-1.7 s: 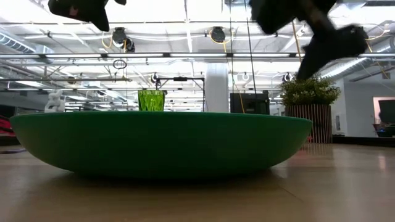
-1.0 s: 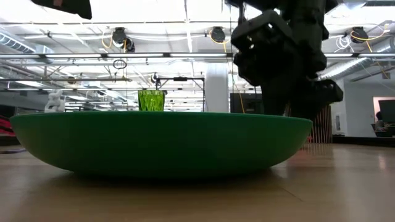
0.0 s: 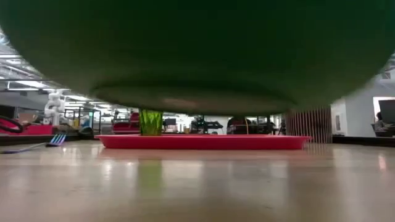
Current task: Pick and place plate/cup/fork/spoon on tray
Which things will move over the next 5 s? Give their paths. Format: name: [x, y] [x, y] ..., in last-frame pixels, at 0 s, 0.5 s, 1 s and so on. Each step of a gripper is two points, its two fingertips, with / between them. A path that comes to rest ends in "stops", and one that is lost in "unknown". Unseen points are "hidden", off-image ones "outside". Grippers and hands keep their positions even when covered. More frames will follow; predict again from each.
dark green plate: [195, 38] [205, 47] [207, 66] [197, 96] [187, 119] [188, 124] [191, 130] [190, 132] stops
robot's left gripper: [94, 24]/outside [105, 22]/[118, 0] [126, 22]/[139, 6] [134, 24]/[147, 10] [138, 27]/[151, 13] [138, 27]/[151, 13] [138, 27]/[151, 13] [129, 29]/[144, 16] [92, 43]/[112, 37] [63, 71]/[84, 71] [44, 106]/[68, 108]
robot's right gripper: [268, 96]/[268, 96] [275, 72]/[275, 72] [248, 80]/[248, 80] [237, 100]/[237, 100] [228, 123]/[228, 123] [230, 126]/[230, 126] [233, 128]/[234, 129] [227, 120]/[233, 124] [230, 86]/[237, 92] [232, 48]/[238, 55] [242, 45]/[247, 52]

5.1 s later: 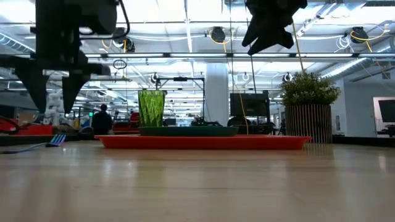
iridescent metal fork: [37, 146] [37, 146] [37, 146] [39, 145] [43, 145] [67, 129] [104, 104] [137, 75] [146, 59] [152, 42] [154, 39]
robot's left gripper: [41, 112]/[65, 114] [31, 135]/[56, 137] [29, 147]/[54, 149] [42, 147]/[52, 148] [49, 147]/[50, 147] [73, 132]/[74, 132] [107, 106]/[108, 106] [138, 79]/[139, 77] [146, 65]/[148, 63] [154, 45]/[155, 44] [154, 43]/[154, 42]
robot's right gripper: [244, 46]/[249, 54] [246, 55]/[249, 59] [253, 61]/[256, 64] [254, 61]/[257, 65] [253, 61]/[257, 65] [252, 59]/[256, 64] [237, 48]/[243, 54] [210, 19]/[216, 34] [184, 2]/[197, 42] [172, 5]/[187, 43] [168, 18]/[183, 51]

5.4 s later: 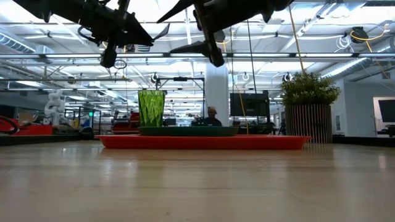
iridescent metal fork: [154, 39] [154, 39] [155, 39] [156, 38] [191, 22] [227, 9] [247, 11] [258, 41] [267, 87] [266, 110] [259, 120]
robot's left gripper: [154, 43]/[154, 41] [154, 43]/[154, 41] [154, 42]/[154, 40] [154, 45]/[160, 26] [151, 48]/[158, 25] [148, 45]/[155, 21] [145, 34]/[151, 6] [140, 29]/outside [144, 37]/[151, 11] [149, 43]/[156, 20] [152, 39]/[157, 17]
robot's right gripper: [161, 26]/[172, 52] [164, 33]/[167, 40] [168, 41]/[168, 41] [171, 35]/[171, 35] [199, 21]/[199, 21] [239, 7]/[239, 7] [257, 5]/[257, 5] [260, 33]/[260, 33] [270, 81]/[270, 81] [269, 102]/[269, 102] [260, 108]/[260, 108]

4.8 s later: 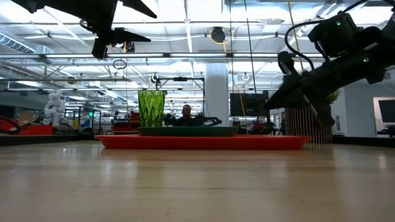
iridescent metal fork: [262, 115] [255, 127] [256, 129] [256, 134] [256, 136] [256, 136] [256, 137] [256, 138] [256, 137] [258, 136] [261, 136]
robot's right gripper: [264, 105]/[264, 105] [259, 119]/[259, 119] [261, 125]/[262, 125] [264, 128]/[268, 134] [262, 127]/[271, 137] [263, 128]/[272, 139] [263, 126]/[272, 137] [264, 129]/[273, 138] [272, 136]/[276, 139] [269, 134]/[269, 134] [270, 138]/[272, 140]

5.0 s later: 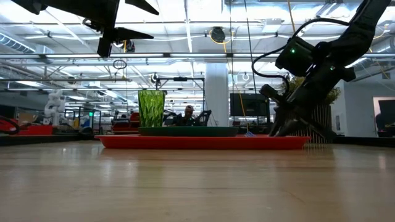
robot's right gripper: [270, 138]/[272, 140] [266, 127]/[272, 133] [243, 95]/[246, 97] [264, 134]/[264, 134] [256, 141]/[256, 141] [262, 134]/[262, 134] [273, 125]/[273, 125] [291, 145]/[291, 145] [282, 138]/[282, 138] [271, 140]/[271, 140] [261, 144]/[261, 144]

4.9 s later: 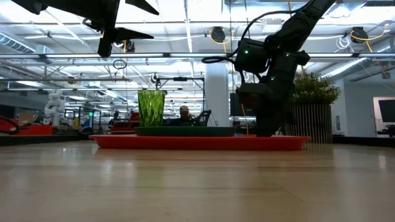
dark green plate: [185, 133] [185, 133] [185, 133] [185, 133] [185, 133] [180, 133] stops
iridescent metal fork: [254, 138] [254, 138] [254, 138] [254, 138] [254, 138] [248, 138] [245, 138] stops
red tray: [200, 142] [200, 142] [200, 142] [200, 142] [199, 142] [193, 142] [189, 141] stops
translucent green cup: [151, 115] [151, 115] [151, 115] [151, 115] [150, 115] [144, 115] [140, 115] stops
robot's left gripper: [154, 37]/[159, 14] [154, 36]/[159, 14] [155, 35]/[160, 12] [153, 41]/[159, 17] [149, 51]/[157, 28] [149, 51]/[157, 28] [137, 48]/[146, 20] [71, 101]/[78, 86] [82, 126]/[83, 125] [98, 126]/[99, 126] [103, 126]/[103, 126]
robot's right gripper: [261, 144]/[261, 144] [260, 142]/[260, 142] [271, 104]/[271, 104] [316, 123]/[316, 123] [310, 140]/[310, 140] [294, 138]/[294, 138] [281, 112]/[281, 112] [251, 94]/[251, 94] [244, 95]/[244, 95] [245, 97]/[245, 97] [232, 85]/[234, 88]

